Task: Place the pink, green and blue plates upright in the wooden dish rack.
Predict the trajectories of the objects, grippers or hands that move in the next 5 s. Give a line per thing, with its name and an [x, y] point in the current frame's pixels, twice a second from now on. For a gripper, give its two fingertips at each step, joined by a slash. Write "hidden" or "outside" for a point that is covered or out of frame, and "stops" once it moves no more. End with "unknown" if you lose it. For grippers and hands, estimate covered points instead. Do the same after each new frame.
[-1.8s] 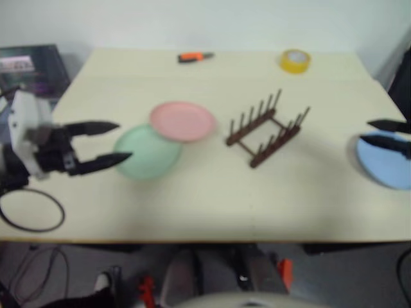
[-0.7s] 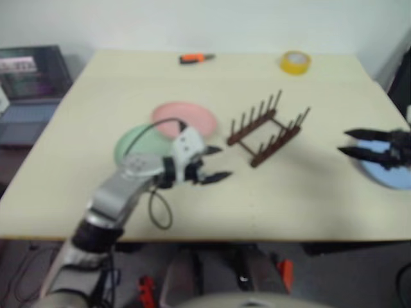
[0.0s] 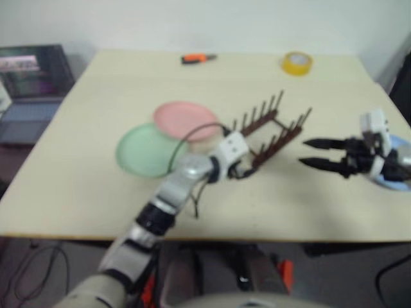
dark wooden dish rack: [266, 133] [266, 133] [274, 141] [282, 150] [293, 158] stops
left gripper: [245, 148]/[256, 170] [259, 152]/[268, 171] [257, 161]/[263, 173] [256, 169]/[259, 175] [263, 177]/[265, 180] [260, 170]/[266, 185] [252, 153]/[261, 177] [227, 123]/[237, 151] [166, 97]/[186, 114] [145, 101]/[167, 112] [151, 112]/[171, 122]
right gripper: [302, 142]/[298, 160] [302, 144]/[297, 162] [313, 144]/[307, 161] [325, 143]/[318, 161] [350, 148]/[342, 164] [354, 147]/[346, 163] [354, 147]/[345, 162] [357, 146]/[350, 162] [337, 145]/[330, 161] [328, 148]/[320, 164] [332, 141]/[325, 158]

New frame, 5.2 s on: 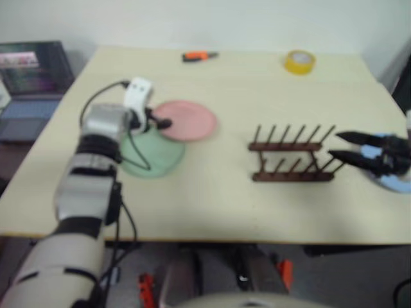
pink plate: [186, 121] [186, 125] [183, 131] [179, 128] [186, 113] [197, 98] [200, 101] [195, 103] [192, 103] [202, 74] [322, 47]
left gripper: [153, 113]/[172, 123] [163, 119]/[166, 119] [160, 114]/[163, 114] [156, 108]/[159, 108] [162, 89]/[166, 87] [173, 68]/[176, 67] [176, 71]/[180, 70] [169, 72]/[176, 74] [152, 59]/[177, 75] [98, 0]/[132, 27] [168, 65]/[187, 98]
right gripper: [335, 134]/[328, 151] [334, 135]/[326, 152] [333, 133]/[325, 150] [325, 124]/[317, 144] [285, 115]/[279, 138] [224, 119]/[218, 142] [207, 131]/[204, 149] [202, 137]/[201, 141] [196, 134]/[195, 137] [209, 105]/[200, 110] [331, 47]/[327, 49]

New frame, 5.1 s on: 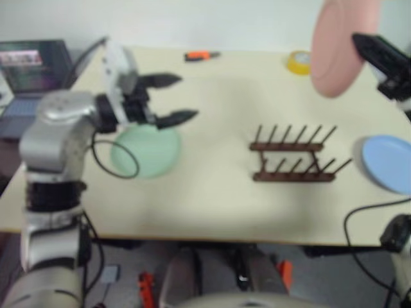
pink plate: [345, 41] [362, 71] [371, 90] [373, 93] [371, 101] [363, 110] [354, 126] [352, 133] [353, 138] stops
left gripper: [182, 78]/[198, 112] [199, 95]/[212, 128] [204, 102]/[215, 135] [205, 104]/[215, 137] [205, 105]/[216, 138] [206, 106]/[216, 139] [207, 107]/[216, 140] [207, 108]/[216, 141] [209, 113]/[217, 146] [221, 136]/[225, 153] [235, 160]/[236, 162]
right gripper: [355, 35]/[352, 37] [375, 72]/[371, 73] [384, 89]/[380, 90] [387, 92]/[384, 94] [386, 100]/[383, 101] [380, 108]/[377, 109] [370, 122]/[367, 123] [367, 125]/[362, 127] [379, 124]/[364, 126] [394, 156]/[384, 159] [385, 191]/[383, 193]

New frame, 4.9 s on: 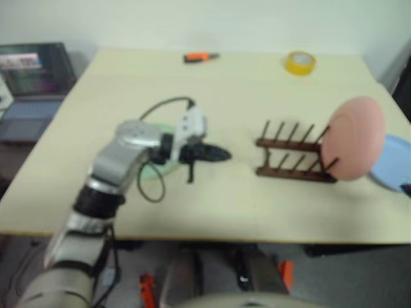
dark wooden dish rack: [299, 155] [299, 155] [299, 155] [299, 155] [299, 155] [297, 151] [293, 148] [293, 146] stops
pink plate: [353, 138] [351, 136] [349, 134] [351, 136] [351, 137] [348, 132] [343, 126] [343, 123] stops
left gripper: [231, 155]/[231, 157] [245, 170]/[246, 172] [258, 182]/[259, 185] [262, 182]/[263, 184] [259, 181]/[260, 184] [261, 178]/[261, 181] [259, 172]/[260, 175] [254, 167]/[255, 169] [249, 166]/[250, 168] [255, 165]/[256, 168] [261, 165]/[262, 168]
right gripper: [402, 184]/[400, 186] [355, 190]/[353, 192] [317, 188]/[315, 190] [320, 189]/[318, 191] [331, 189]/[329, 191] [332, 177]/[330, 178] [326, 171]/[324, 172] [321, 170]/[319, 172] [315, 173]/[313, 175] [317, 172]/[315, 173] [320, 170]/[318, 172]

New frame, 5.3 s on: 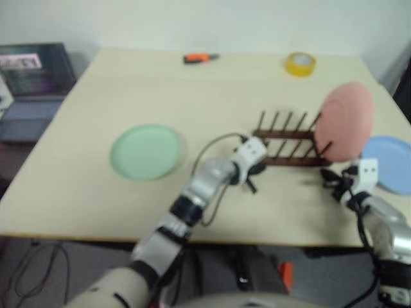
green plate: [147, 151] [147, 151] [147, 151] [147, 151] [147, 151] [147, 151] [147, 151] [147, 150] [155, 143] [172, 107] [186, 104]
left gripper: [265, 165]/[266, 167] [247, 158]/[253, 170] [229, 150]/[242, 173] [232, 152]/[244, 176] [235, 154]/[247, 180] [206, 137]/[218, 162] [119, 118]/[142, 133] [111, 126]/[131, 135] [127, 128]/[138, 131] [141, 89]/[145, 87] [155, 86]/[158, 84]
right gripper: [322, 169]/[320, 171] [338, 176]/[328, 184] [354, 180]/[336, 194] [356, 185]/[338, 200] [358, 190]/[339, 205] [362, 186]/[342, 201] [354, 150]/[336, 176] [331, 140]/[316, 171] [293, 131]/[280, 164] [223, 112]/[211, 146] [205, 119]/[198, 142]

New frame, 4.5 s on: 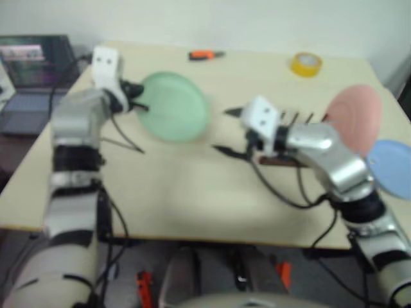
green plate: [172, 107] [186, 104] [193, 100] [195, 98] [202, 90] [240, 42] [297, 38] [328, 59] [323, 82] [323, 87] [325, 88]
left gripper: [141, 89]/[145, 87] [155, 86]/[158, 84] [162, 83]/[166, 81] [157, 78]/[168, 81] [123, 47]/[149, 64] [118, 49]/[142, 73] [146, 78]/[164, 100] [157, 85]/[174, 106] [163, 89]/[179, 111] [166, 91]/[182, 112] [168, 92]/[184, 113]
right gripper: [223, 112]/[211, 146] [205, 119]/[198, 142] [193, 127]/[190, 139] [192, 133]/[190, 135] [196, 120]/[193, 123] [239, 51]/[235, 53] [303, 36]/[299, 37] [336, 58]/[332, 60] [331, 79]/[327, 80] [334, 82]/[330, 83] [336, 84]/[332, 85]

